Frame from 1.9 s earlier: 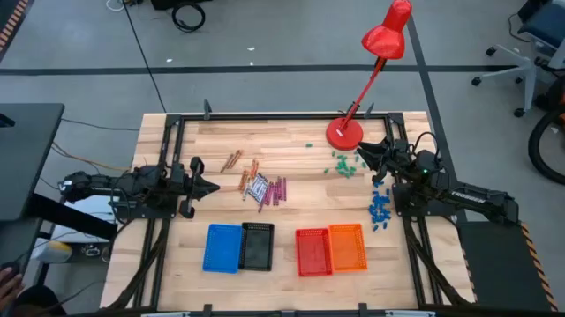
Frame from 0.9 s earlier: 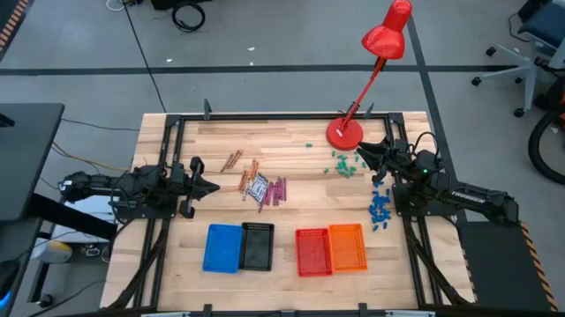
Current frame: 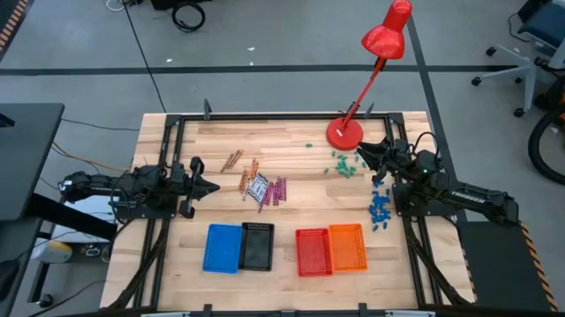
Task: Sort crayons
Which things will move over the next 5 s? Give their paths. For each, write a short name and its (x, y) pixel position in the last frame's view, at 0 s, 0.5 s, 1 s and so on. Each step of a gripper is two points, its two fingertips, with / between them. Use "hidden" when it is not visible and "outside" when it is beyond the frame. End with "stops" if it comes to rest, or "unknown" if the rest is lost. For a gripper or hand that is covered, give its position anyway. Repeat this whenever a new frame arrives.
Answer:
robot's left gripper: (219, 188)/(219, 189) (218, 186)/(218, 187) (210, 175)/(210, 175) (206, 165)/(206, 165) (207, 148)/(207, 148) (232, 145)/(234, 149) (232, 160)/(235, 167) (227, 160)/(231, 166) (222, 162)/(226, 166) (222, 157)/(226, 162) (224, 155)/(229, 160)
robot's right gripper: (357, 148)/(358, 143) (357, 148)/(358, 143) (357, 148)/(358, 143) (361, 144)/(362, 140) (351, 140)/(353, 135) (310, 153)/(313, 148) (292, 174)/(295, 168) (292, 181)/(295, 174) stops

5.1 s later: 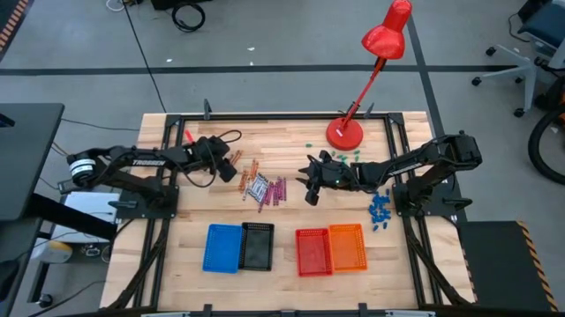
orange crayon: (236, 159) (236, 159) (236, 159) (237, 159) (247, 163) stops
robot's left gripper: (225, 155)/(230, 160) (223, 154)/(228, 159) (224, 155)/(229, 159) (226, 156)/(231, 161) (225, 159)/(230, 164) (226, 165)/(227, 165) (231, 162)/(232, 163) (248, 176)/(249, 177) (256, 210)/(255, 212) (260, 243)/(259, 244) (260, 249)/(256, 250)
robot's right gripper: (296, 178)/(298, 172) (300, 182)/(302, 175) (300, 181)/(302, 174) (300, 182)/(302, 175) (300, 182)/(302, 175) (300, 187)/(301, 180) (300, 192)/(301, 185) (302, 191)/(303, 183) (304, 186)/(305, 179) (307, 191)/(309, 184) (308, 193)/(309, 186)

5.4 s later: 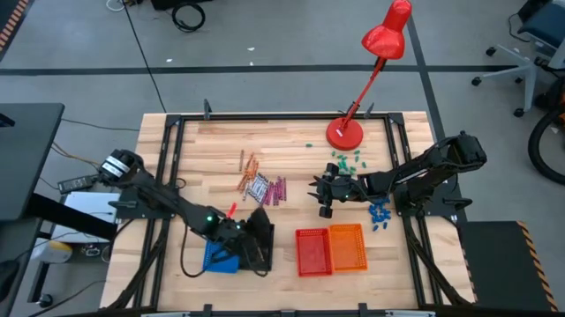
robot's left gripper: (266, 228)/(261, 233) (254, 184)/(254, 191) (234, 156)/(240, 160) (237, 155)/(245, 160) (238, 161)/(242, 164) (239, 165)/(240, 165) (245, 169)/(246, 170) (251, 206)/(252, 207) (251, 238)/(253, 239) (254, 245)/(256, 246) (251, 241)/(257, 244)
robot's right gripper: (308, 192)/(309, 185) (303, 193)/(305, 187) (303, 197)/(305, 190) (303, 200)/(304, 192) (303, 202)/(304, 195) stops

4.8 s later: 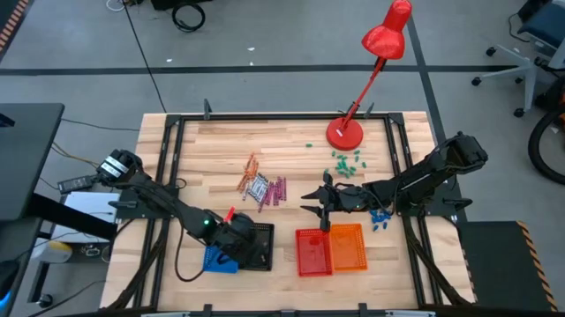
orange crayon: (249, 163) hidden hidden hidden hidden hidden hidden hidden hidden (215, 226) (225, 245)
robot's left gripper: (252, 246)/(257, 249) (248, 223)/(253, 227) (239, 190)/(243, 193) (241, 167)/(246, 170) (245, 158)/(249, 162) (244, 160)/(248, 164) (242, 166)/(243, 166) (236, 170)/(237, 171) (226, 204)/(227, 205) (214, 238)/(215, 238) (222, 250)/(224, 251)

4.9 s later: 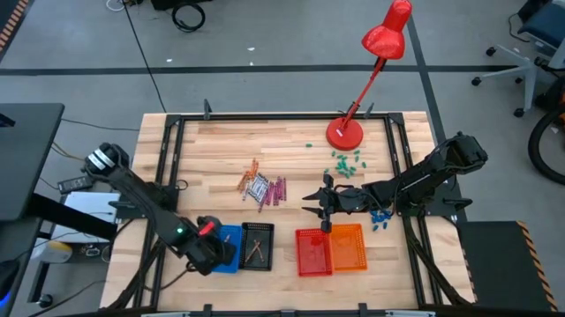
orange crayon: (224, 244) (227, 248) (228, 251) (230, 253) stops
orange crayon: (242, 180) (242, 180) hidden hidden hidden hidden hidden hidden hidden hidden (231, 221)
robot's left gripper: (221, 249)/(222, 249) (220, 249)/(225, 251) (226, 238)/(231, 241) (232, 199)/(237, 202) (237, 181)/(242, 185) (238, 175)/(242, 179) (239, 177)/(243, 181) (240, 181)/(241, 183) (240, 181)/(241, 182) (235, 189)/(236, 190) (227, 228)/(228, 229)

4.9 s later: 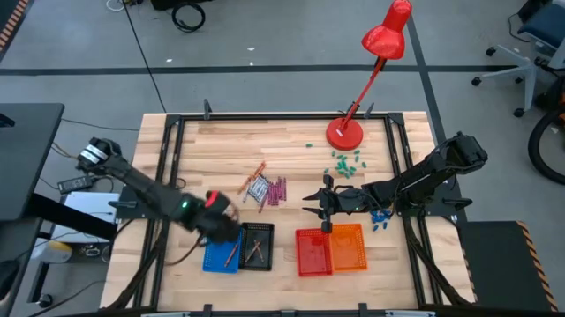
orange crayon: (233, 217) (222, 239) (225, 241) hidden hidden (231, 249) stops
robot's left gripper: (230, 220)/(231, 221) (221, 243)/(222, 244) (221, 246)/(224, 247) (232, 236)/(236, 239) (238, 199)/(243, 202) (239, 183)/(243, 186) (241, 181)/(246, 186) (240, 182)/(244, 186) (242, 185)/(243, 185) (243, 182)/(244, 183) (243, 206)/(244, 206)

